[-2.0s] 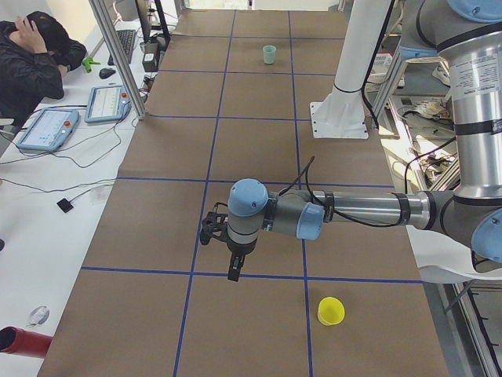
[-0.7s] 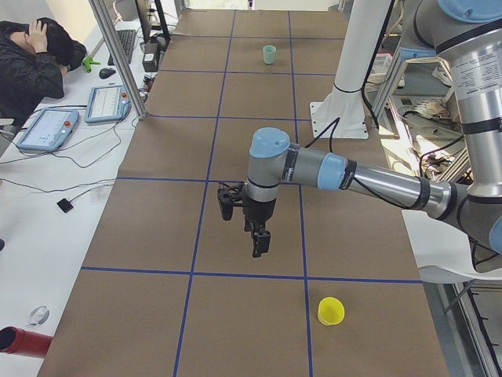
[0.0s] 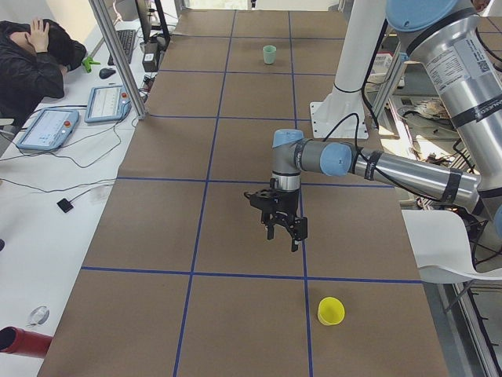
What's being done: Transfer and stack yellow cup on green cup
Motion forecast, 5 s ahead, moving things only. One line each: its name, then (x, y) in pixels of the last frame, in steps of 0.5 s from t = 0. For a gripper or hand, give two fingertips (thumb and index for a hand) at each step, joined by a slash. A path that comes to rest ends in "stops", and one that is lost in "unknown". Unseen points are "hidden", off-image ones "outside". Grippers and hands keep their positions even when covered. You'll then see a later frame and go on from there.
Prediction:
yellow cup: (331, 311) (331, 311) (331, 311) (331, 311) (331, 311) (331, 312) (332, 314) (328, 322) (324, 330) (249, 304) (207, 245)
person's hand: (26, 35)/(32, 21) (24, 31)/(31, 18) (27, 29)/(34, 16) (36, 29)/(43, 18) (45, 29)/(52, 20) (49, 29)/(56, 20) (48, 29)/(56, 18) (48, 29)/(57, 18) (49, 30)/(59, 18) (38, 29)/(48, 17) (34, 28)/(43, 16)
robot's left gripper: (293, 251)/(272, 240) (329, 256)/(302, 256) (333, 270)/(307, 273) (336, 285)/(310, 289) (338, 296)/(312, 300) (340, 308)/(313, 312) (344, 320)/(318, 324) (347, 331)/(326, 334) (341, 343)/(318, 343) (262, 323)/(243, 317) (175, 253)/(168, 243)

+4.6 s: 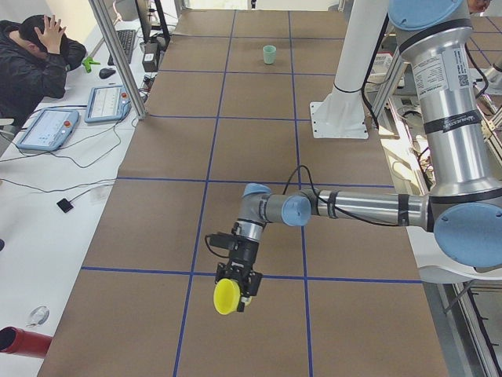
yellow cup: (229, 296) (201, 228) (174, 162) (199, 137) (222, 117) (245, 105) (261, 95) (268, 88) (267, 87) (263, 88) (262, 89)
person's hand: (35, 28)/(45, 16) (33, 27)/(42, 16) (31, 27)/(40, 15) (31, 27)/(40, 15) (31, 27)/(40, 16) (33, 28)/(40, 18) (35, 30)/(41, 20) (39, 32)/(44, 23) (41, 32)/(46, 25) (43, 32)/(49, 26) (46, 31)/(52, 26)
robot's left gripper: (238, 311)/(221, 304) (168, 237)/(164, 225) (167, 174)/(173, 161) (194, 141)/(201, 127) (221, 124)/(227, 111) (247, 112)/(254, 101) (256, 100)/(263, 89) (265, 91)/(275, 82) (261, 93)/(271, 85) stops
robot's right gripper: (255, 13)/(254, 9) (250, 14)/(249, 10) (243, 22)/(244, 18) (228, 49)/(229, 46) (234, 69)/(235, 66) (244, 79)/(244, 77) (248, 81)/(248, 79) (250, 84)/(250, 82) (256, 82)/(255, 81) (258, 82)/(258, 81) (262, 85)/(261, 84)

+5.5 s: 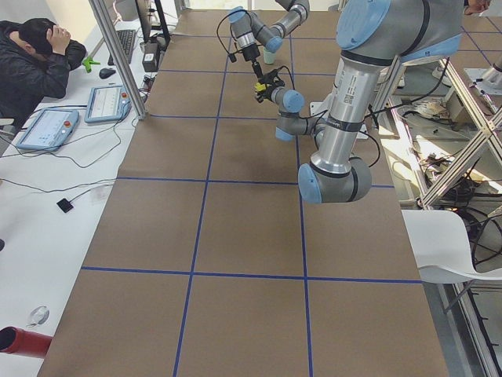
yellow cup: (261, 89) (262, 89) (262, 89) (263, 89) (262, 89) (258, 88) (229, 63) (225, 46) (243, 37) (257, 35) (264, 38)
robot's left gripper: (258, 92)/(268, 84) (258, 92)/(269, 84) (259, 92)/(270, 85) (259, 92)/(270, 84) (259, 92)/(270, 84) (257, 94)/(271, 83) (253, 100)/(266, 88) (230, 121)/(243, 109) (206, 147)/(217, 132) (193, 167)/(203, 149) (191, 176)/(201, 158)
robot's right gripper: (263, 87)/(263, 86) (264, 87)/(263, 87) (264, 88)/(263, 87) (263, 88)/(263, 87) (264, 87)/(264, 87) (259, 85)/(259, 85) (228, 64)/(228, 64) (221, 39)/(221, 39) (242, 32)/(242, 32) (257, 32)/(257, 32) (264, 38)/(264, 38)

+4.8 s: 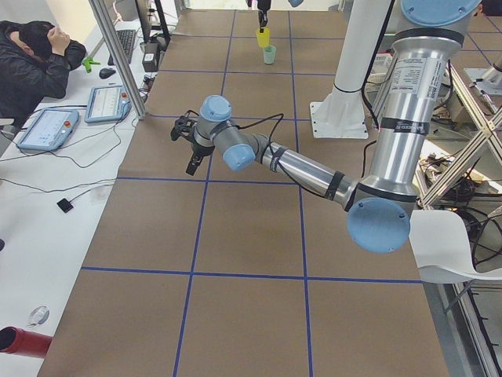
yellow cup: (263, 37) (265, 40) (267, 43) (269, 47) (270, 51) stops
robot's left gripper: (192, 173)/(202, 154) (191, 177)/(202, 159) (191, 178)/(201, 159) (190, 179)/(200, 160) (183, 200)/(196, 182) (178, 258)/(194, 235) (204, 308)/(218, 277) (208, 303)/(220, 272) (211, 295)/(222, 265) (218, 289)/(227, 259) (224, 278)/(231, 248)
robot's right gripper: (262, 36)/(262, 35) (265, 39)/(265, 39) (267, 40)/(266, 39) (266, 42)/(265, 41) (260, 36)/(256, 29) (253, 17)/(248, 11) (257, 9)/(254, 4) (262, 6)/(260, 1) stops

